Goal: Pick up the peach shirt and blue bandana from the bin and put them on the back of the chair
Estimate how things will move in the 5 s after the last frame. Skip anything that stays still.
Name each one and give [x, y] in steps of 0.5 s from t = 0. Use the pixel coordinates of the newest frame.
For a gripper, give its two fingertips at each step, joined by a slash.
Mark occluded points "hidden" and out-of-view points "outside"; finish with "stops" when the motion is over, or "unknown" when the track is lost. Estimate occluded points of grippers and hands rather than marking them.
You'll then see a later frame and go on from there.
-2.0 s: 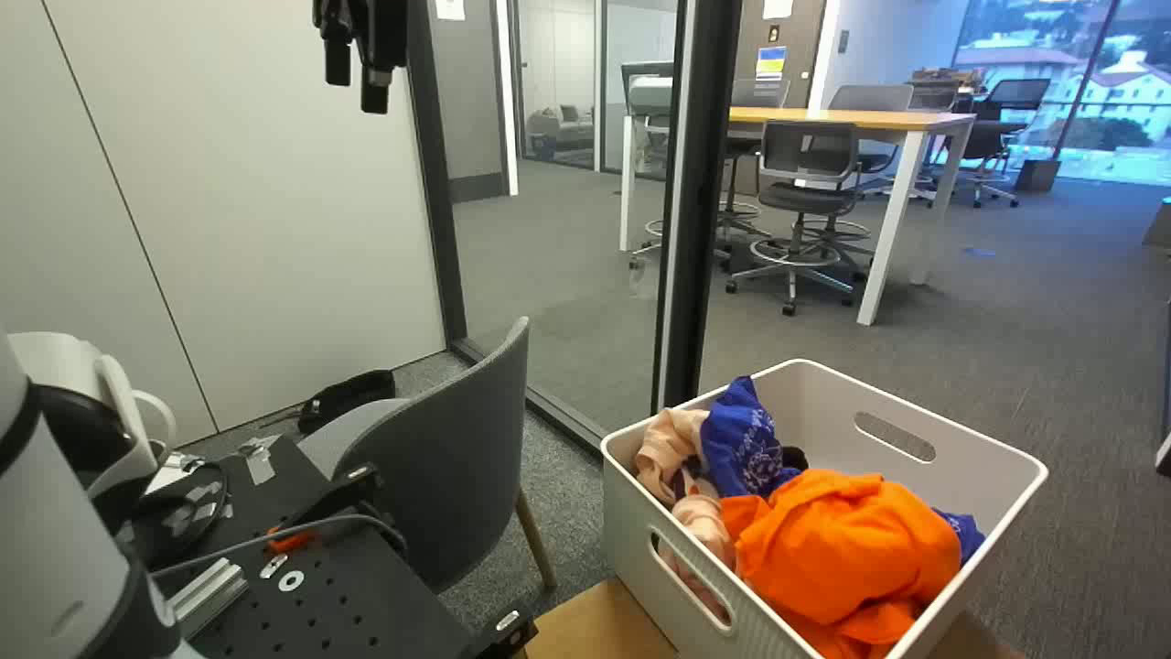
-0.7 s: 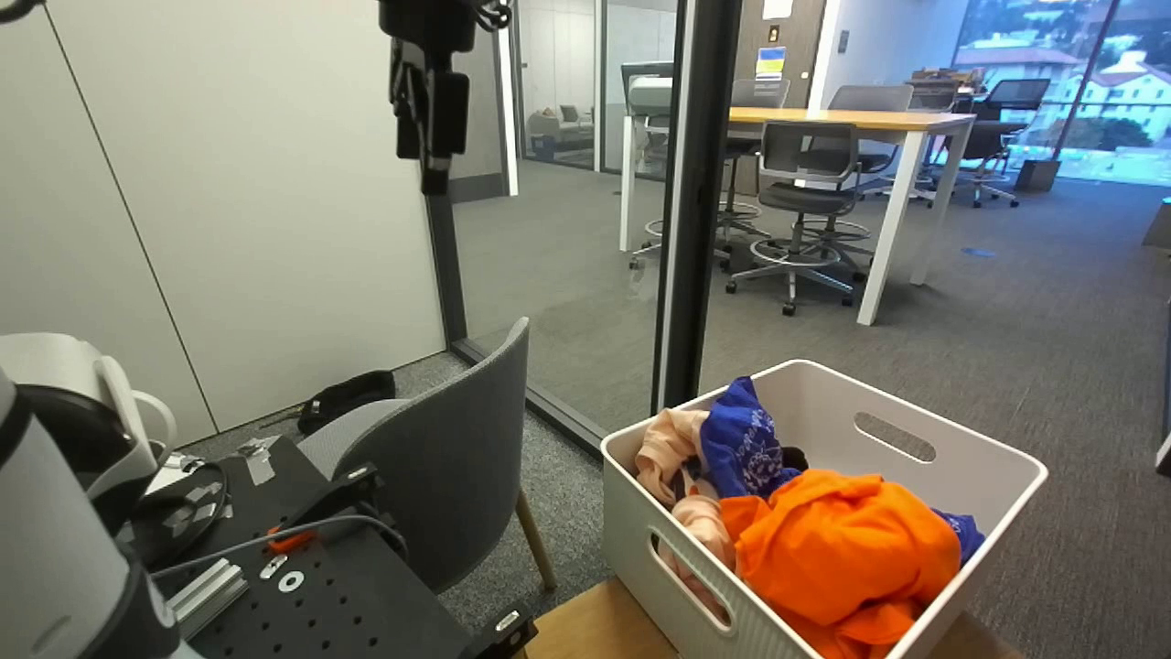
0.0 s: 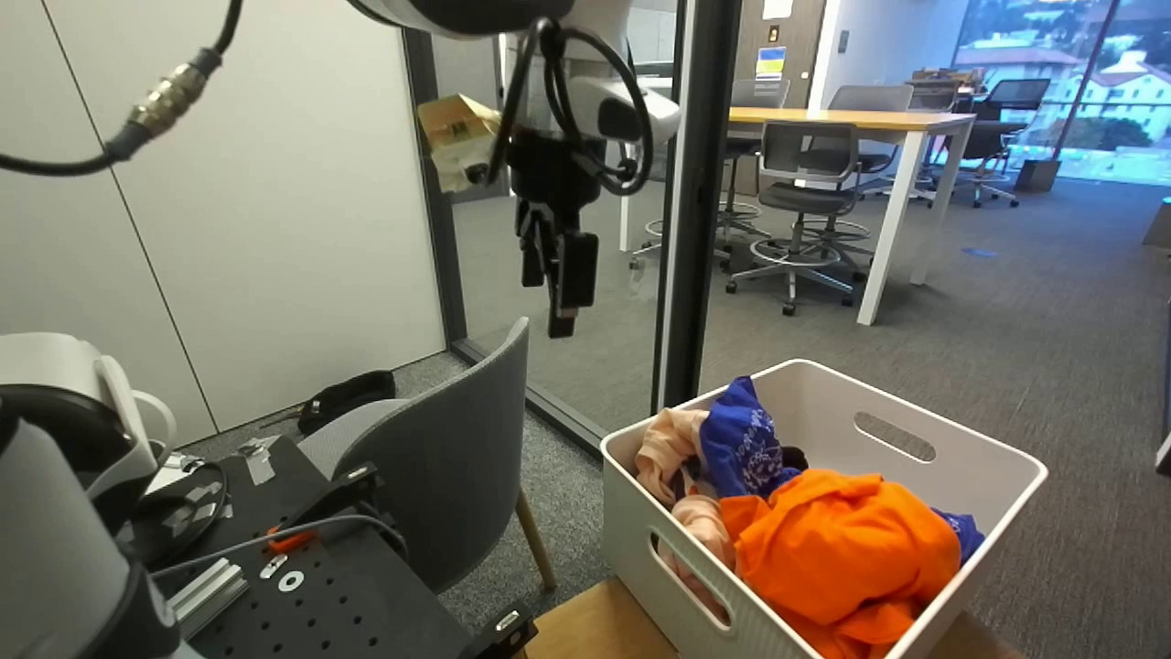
gripper: [562, 336]/[534, 291] [608, 414]/[576, 365] [664, 458]/[629, 407] [698, 472]/[668, 419] [686, 465]/[666, 413] [692, 467]/[679, 416] [699, 481]/[691, 429] [691, 489]/[689, 439] [691, 487]/[690, 438] [691, 487]/[691, 438] [690, 483]/[690, 456]

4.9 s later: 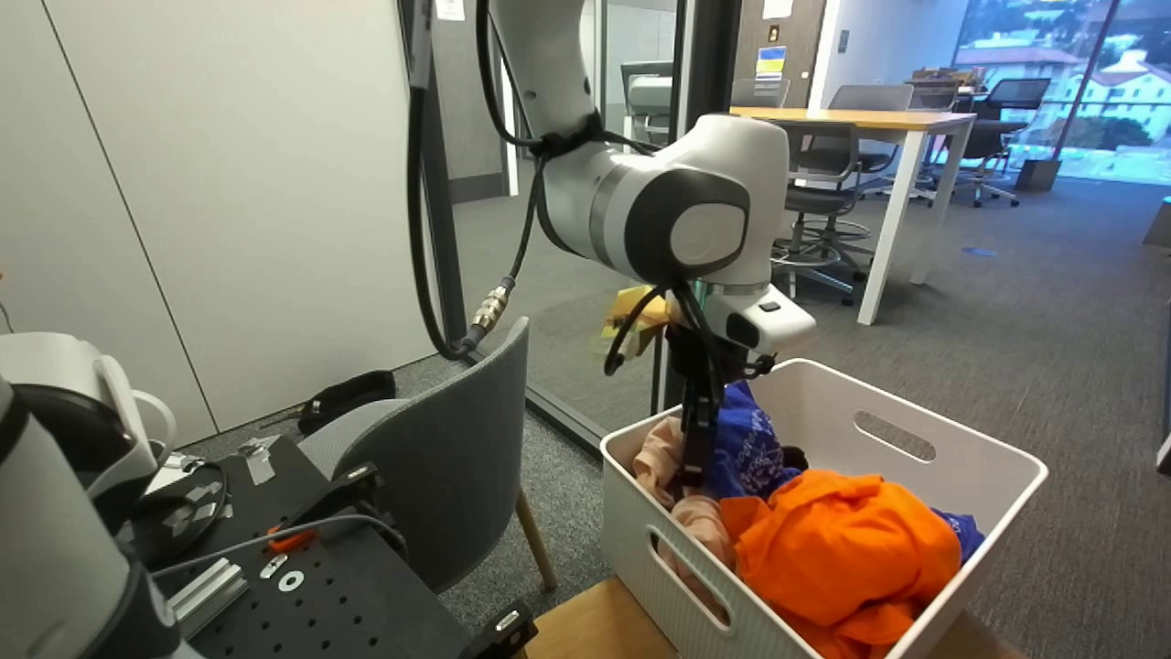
peach shirt: [682, 502] [682, 502] [680, 492] [671, 463] [635, 371] [580, 274] [496, 235] [457, 204] [489, 203] [531, 240] [531, 302]
blue bandana: [768, 461] [767, 463] [765, 459] [758, 444] [717, 361] [699, 347] [637, 332] [560, 308] [536, 289] [591, 317] [581, 376]
orange garment: [838, 560] [838, 560] [835, 557] [825, 549] [767, 519] [754, 539] stops
gripper: [690, 485]/[690, 453] [690, 473]/[690, 469] [683, 462]/[683, 457] [676, 395]/[675, 390] [644, 266]/[643, 262] [578, 153]/[575, 150] [484, 115]/[481, 113] [448, 103]/[444, 101] [512, 83]/[508, 81] [548, 130]/[544, 128] [543, 218]/[538, 215]

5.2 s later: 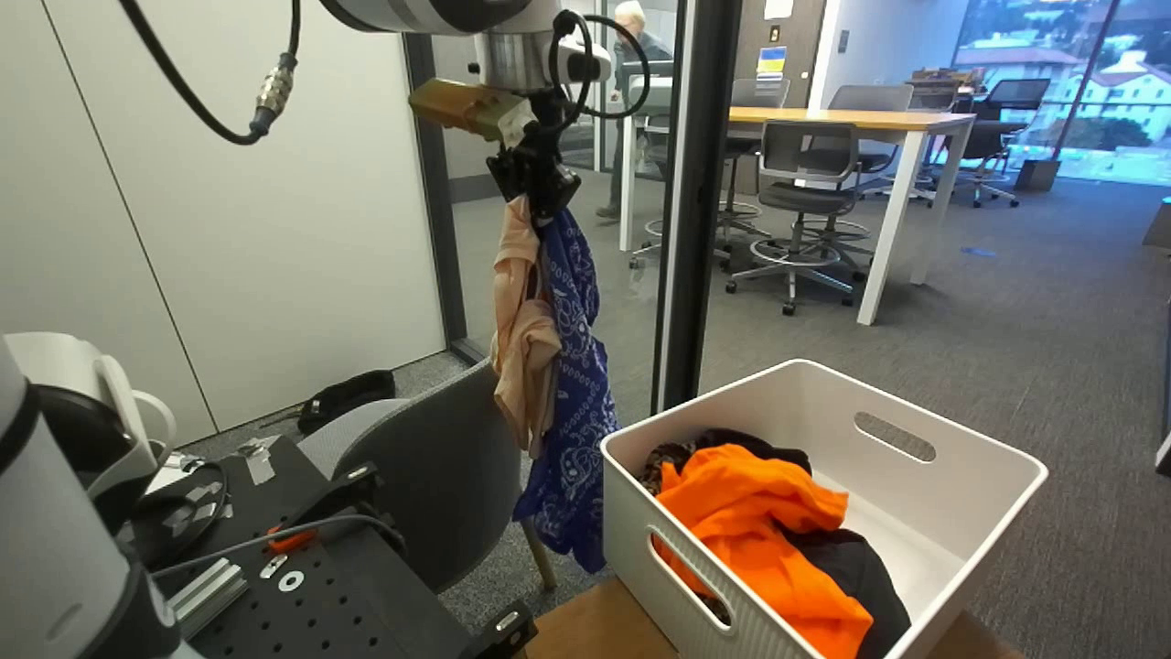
peach shirt: [527, 329] [497, 347] [437, 337] [417, 351] [397, 364] [404, 366] [410, 371] [414, 393] [418, 392] stops
blue bandana: [571, 403] [559, 411] [514, 390] [502, 399] [490, 408] [491, 408] [493, 409] stops
gripper: [540, 241]/[535, 239] [496, 259]/[491, 257] [412, 252]/[407, 251] [334, 284]/[329, 284] [371, 330]/[366, 330] [396, 328]/[391, 328] [401, 332]/[396, 331] [412, 336]/[382, 331] [427, 333]/[380, 325] [426, 299]/[371, 290] [385, 225]/[320, 220]

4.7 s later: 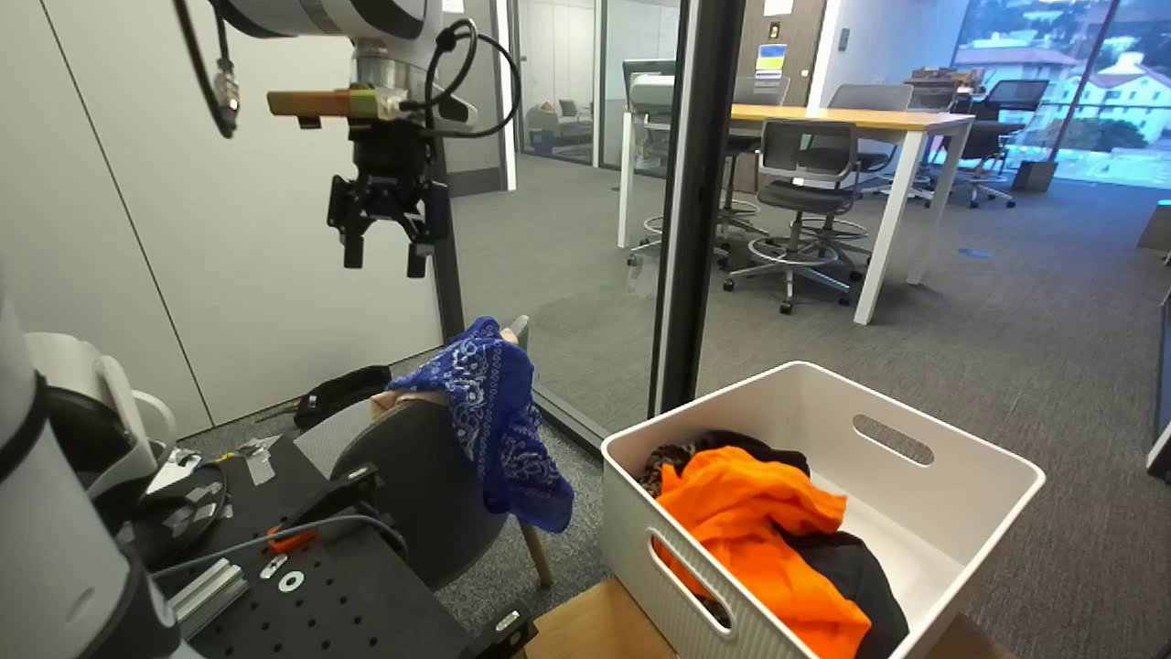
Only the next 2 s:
gripper: [416, 276]/[357, 269] [367, 198]/[299, 193] [320, 143]/[249, 126] [327, 178]/[268, 165] [331, 179]/[274, 166]

